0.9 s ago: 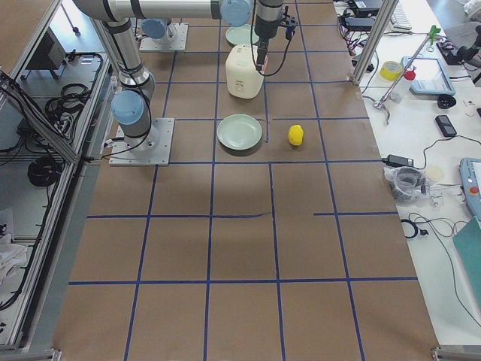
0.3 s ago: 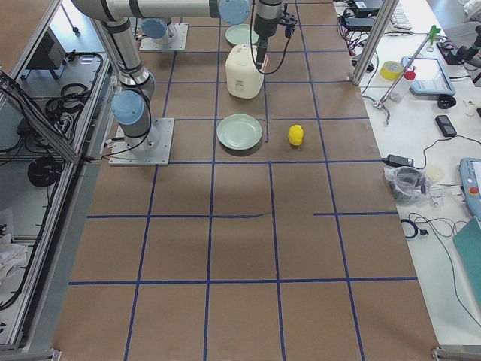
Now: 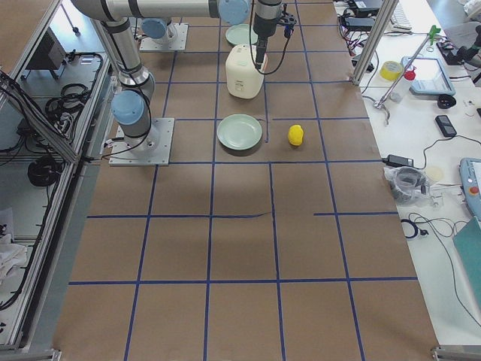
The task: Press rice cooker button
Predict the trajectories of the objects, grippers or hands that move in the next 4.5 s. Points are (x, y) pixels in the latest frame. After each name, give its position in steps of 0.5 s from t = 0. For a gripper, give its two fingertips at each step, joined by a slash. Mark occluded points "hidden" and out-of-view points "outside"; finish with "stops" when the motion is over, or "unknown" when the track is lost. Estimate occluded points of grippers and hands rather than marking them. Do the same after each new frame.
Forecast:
white rice cooker lid: (247, 55) (247, 55) (247, 55) (247, 55) (247, 55) (247, 55) (247, 55) (248, 48) (249, 40) (250, 32)
black robot gripper: (257, 68)/(259, 68) (257, 68)/(259, 68) (255, 62)/(256, 62) (252, 54)/(253, 54) (247, 59)/(248, 59) (243, 63)/(244, 63) (242, 64)/(244, 64) (250, 64)/(252, 64) (260, 62)/(262, 62) (270, 61)/(271, 61)

